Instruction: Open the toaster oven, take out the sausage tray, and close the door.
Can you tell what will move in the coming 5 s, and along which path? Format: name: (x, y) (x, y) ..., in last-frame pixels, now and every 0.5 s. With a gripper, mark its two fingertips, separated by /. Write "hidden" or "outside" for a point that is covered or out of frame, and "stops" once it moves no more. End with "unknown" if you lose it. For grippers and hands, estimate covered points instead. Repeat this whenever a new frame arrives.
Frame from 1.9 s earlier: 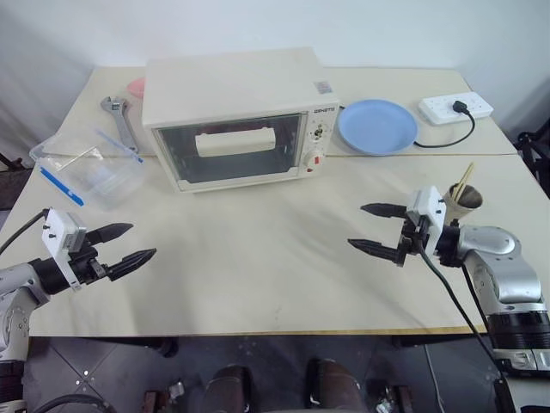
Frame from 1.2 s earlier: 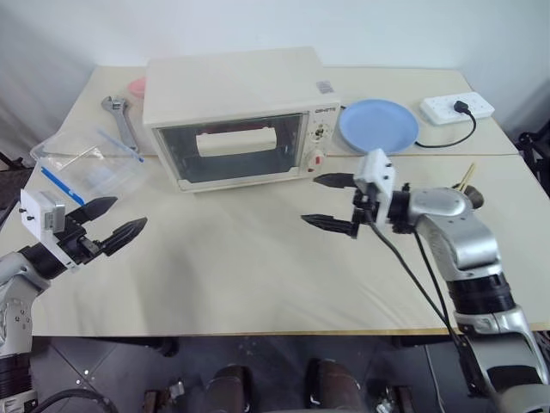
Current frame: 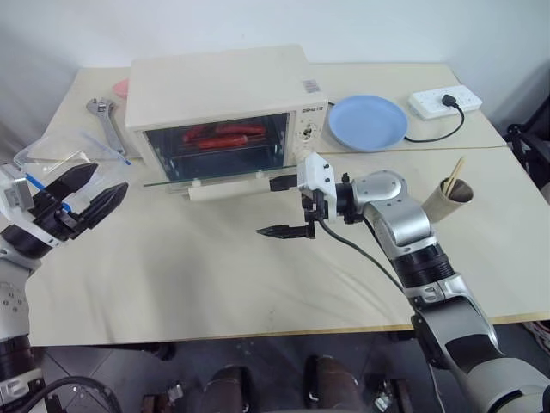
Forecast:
glass toaster oven door: (223, 178) (229, 188) (238, 198) (235, 207) (233, 217) (235, 217) (236, 217) (238, 217) (230, 220) (228, 220) (226, 217)
metal baking tray: (219, 138) (219, 138) (229, 136) (222, 137) (215, 138) (217, 138) (218, 138) (220, 138) (212, 143) (212, 153) (212, 153)
red sausage: (196, 131) (196, 131) (205, 130) (199, 131) (193, 131) (193, 132) (194, 132) (196, 132) (190, 135) (193, 143) (195, 143)
red sausage: (240, 129) (240, 129) (250, 128) (243, 129) (237, 130) (238, 129) (239, 129) (241, 128) (233, 133) (234, 146) (233, 147)
red sausage: (221, 142) (221, 142) (230, 140) (224, 141) (218, 143) (219, 142) (220, 142) (222, 141) (214, 148) (214, 161) (214, 162)
left gripper: (98, 163)/(128, 183) (156, 156)/(161, 160) (195, 190)/(198, 194) (181, 188)/(193, 198) (167, 186)/(189, 202) (108, 192)/(148, 199) (85, 189)/(131, 191) (115, 168)/(157, 176) (140, 143)/(177, 157) (147, 136)/(182, 152) (147, 133)/(183, 148)
right gripper: (260, 184)/(256, 231) (261, 195)/(255, 240) (308, 238)/(306, 279) (282, 194)/(281, 222) (256, 149)/(255, 166) (249, 133)/(248, 151) (250, 136)/(250, 150) (252, 141)/(252, 147) (247, 147)/(248, 152) (249, 161)/(250, 168) (249, 149)/(253, 162)

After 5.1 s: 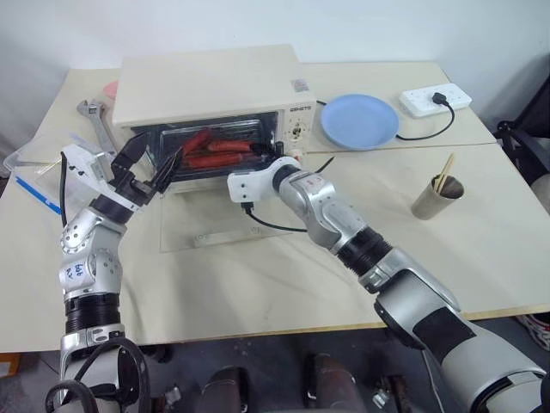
glass toaster oven door: (226, 216) (226, 215) (227, 215) (228, 214) (230, 213) (232, 212) (236, 213) (235, 213) (234, 213) (235, 213) (239, 213)
metal baking tray: (212, 152) (214, 156) (216, 160) (219, 166) (225, 180) (228, 192) (219, 201) (215, 215) (215, 223) (218, 232) (221, 243)
red sausage: (195, 142) (196, 147) (197, 154) (198, 161) (202, 178) (202, 189) (193, 199) (190, 214) (191, 224) (193, 233) (198, 245)
red sausage: (233, 146) (235, 150) (238, 155) (242, 162) (247, 176) (253, 183) (251, 191) (248, 202) (248, 209) (249, 216) (250, 226)
red sausage: (214, 161) (217, 165) (219, 171) (222, 179) (229, 196) (236, 207) (235, 219) (233, 232) (234, 239) (236, 247) (239, 255)
left gripper: (147, 132)/(183, 147) (148, 131)/(183, 147) (150, 131)/(182, 148) (151, 132)/(181, 152) (142, 141)/(170, 161) (139, 195)/(156, 205) (160, 225)/(159, 237) (172, 222)/(166, 235) (178, 221)/(173, 231) (182, 228)/(179, 234) (185, 239)/(183, 246)
right gripper: (249, 145)/(253, 160) (251, 156)/(255, 166) (251, 164)/(254, 173) (253, 174)/(255, 181) (261, 187)/(264, 193) (270, 194)/(272, 200) (269, 200)/(272, 207) (267, 210)/(270, 217) (267, 216)/(270, 222) (267, 216)/(269, 230) (271, 209)/(273, 256)

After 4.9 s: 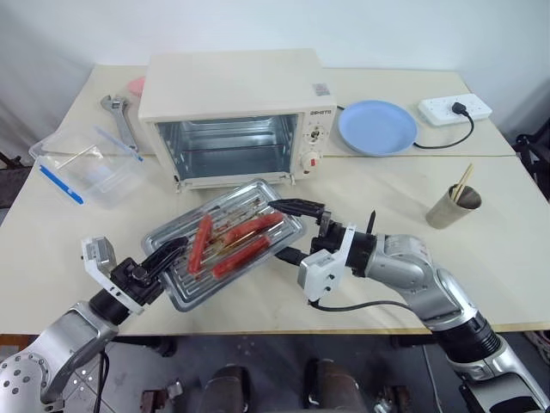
glass toaster oven door: (238, 213) (242, 213) (240, 213) (235, 213) (229, 181) (225, 150) (220, 149) (222, 147) (229, 146) (229, 146) (219, 146)
metal baking tray: (223, 244) (212, 241) (166, 255) (93, 275) (80, 284) (91, 285) (151, 274) (217, 257) (244, 243) stops
red sausage: (199, 244) (191, 246) (149, 265) (81, 297) (68, 307) (79, 306) (134, 284) (194, 258) (221, 240) stops
red sausage: (253, 227) (242, 221) (195, 225) (94, 236) (76, 244) (89, 247) (169, 238) (239, 228) (267, 222) (273, 227) (270, 236)
red sausage: (241, 256) (234, 251) (197, 257) (127, 269) (113, 275) (123, 277) (180, 276) (232, 269) (251, 259) (252, 258) (247, 261)
left gripper: (187, 238)/(185, 245) (177, 244)/(176, 250) (132, 268)/(134, 274) (62, 306)/(65, 312) (51, 317)/(54, 323) (62, 316)/(65, 321) (119, 287)/(121, 293) (183, 255)/(180, 262) (212, 234)/(208, 240) (205, 226)/(204, 233) (180, 220)/(185, 231)
right gripper: (267, 203)/(268, 250) (287, 231)/(290, 281) (310, 236)/(310, 244) (296, 234)/(295, 239) (284, 189)/(284, 194) (278, 149)/(278, 154) (308, 171)/(313, 204) (335, 187)/(340, 226) (353, 193)/(358, 234) (355, 195)/(360, 236) (351, 192)/(355, 234)

